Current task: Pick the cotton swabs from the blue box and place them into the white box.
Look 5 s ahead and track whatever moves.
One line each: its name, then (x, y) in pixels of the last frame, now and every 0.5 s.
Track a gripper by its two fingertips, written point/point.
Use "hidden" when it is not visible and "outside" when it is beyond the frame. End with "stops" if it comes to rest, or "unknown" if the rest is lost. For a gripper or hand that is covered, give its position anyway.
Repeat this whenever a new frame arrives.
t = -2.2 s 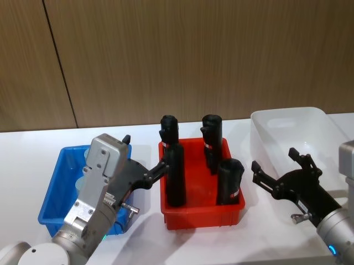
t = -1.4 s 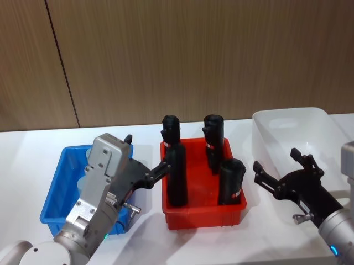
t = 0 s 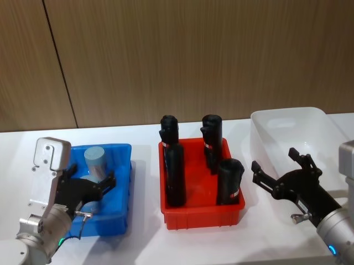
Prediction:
cotton swab jar with blue lid: (90, 195) (90, 195) (90, 195) (90, 195) (90, 195) (91, 191) (97, 178) (112, 164) (134, 164) (154, 166) (172, 177)
robot's left gripper: (75, 170)/(109, 176) (62, 181)/(97, 185) (63, 184)/(96, 187) (70, 183)/(101, 186) (78, 182)/(104, 185) (82, 180)/(102, 182) (87, 164)/(108, 168) (105, 150)/(125, 157) (127, 145)/(145, 155) (152, 147)/(167, 161) (171, 155)/(183, 171)

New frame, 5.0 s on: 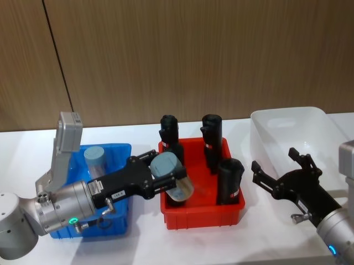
cotton swab jar with blue lid: (172, 177) (178, 181) stops
robot's left gripper: (171, 155)/(183, 171) (178, 159)/(189, 176) (180, 160)/(191, 177) stops
robot's right gripper: (254, 163)/(290, 150) (254, 163)/(290, 150) (247, 168)/(282, 152) (233, 180)/(264, 159) (218, 192)/(243, 166) (202, 197)/(224, 167) (191, 202)/(211, 171) (180, 206)/(199, 174) (170, 208)/(189, 175) (167, 205)/(184, 175) (169, 199)/(181, 178)

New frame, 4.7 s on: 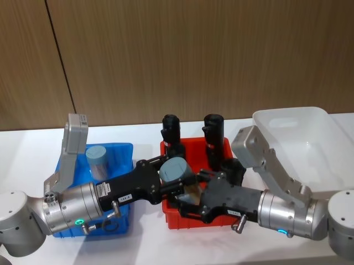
cotton swab jar with blue lid: (181, 182) (179, 182) (186, 178) (222, 163) (272, 144) (301, 133) (314, 141) (311, 174) stops
robot's left gripper: (181, 161)/(191, 178) (180, 160)/(192, 179) (178, 157)/(193, 183) (178, 157)/(193, 183) (178, 157)/(193, 183) (178, 157)/(193, 183) (178, 157)/(193, 183) (178, 157)/(193, 183) (177, 158)/(194, 183) (174, 157)/(195, 181) (167, 156)/(192, 178)
robot's right gripper: (168, 201)/(182, 176) (170, 199)/(182, 177) (175, 195)/(188, 174) (212, 177)/(226, 159) (258, 155)/(275, 141) (289, 139)/(307, 130) (300, 142)/(318, 136) (298, 147)/(324, 139) (295, 149)/(324, 139) (281, 155)/(310, 143) (266, 160)/(298, 147)

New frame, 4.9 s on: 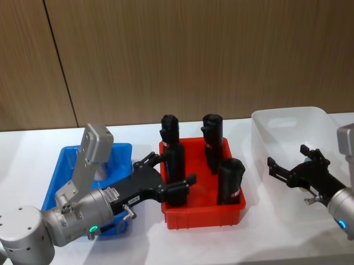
robot's left gripper: (169, 157)/(193, 179) (160, 154)/(188, 175) (149, 149)/(180, 169) (136, 144)/(170, 162) (128, 141)/(164, 157) stops
robot's right gripper: (269, 159)/(300, 147) (258, 162)/(291, 149) (254, 163)/(290, 150) (254, 163)/(290, 150) (254, 163)/(290, 150) (252, 165)/(287, 151) (242, 172)/(274, 157) (228, 178)/(256, 160) (220, 179)/(247, 161) (216, 178)/(240, 163) (220, 173)/(234, 165)

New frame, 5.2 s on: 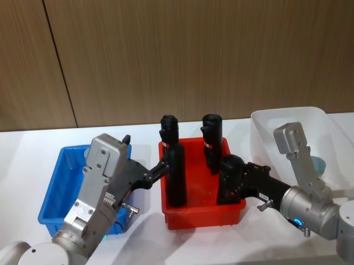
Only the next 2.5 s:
black garbage bag roll: (229, 185) (234, 163) (257, 127) (279, 115) (291, 121) (293, 145)
robot's right gripper: (221, 172)/(233, 164) (226, 148)/(237, 141) (251, 112)/(262, 105) (276, 100)/(287, 94) (286, 105)/(297, 101) (288, 115)/(304, 109)

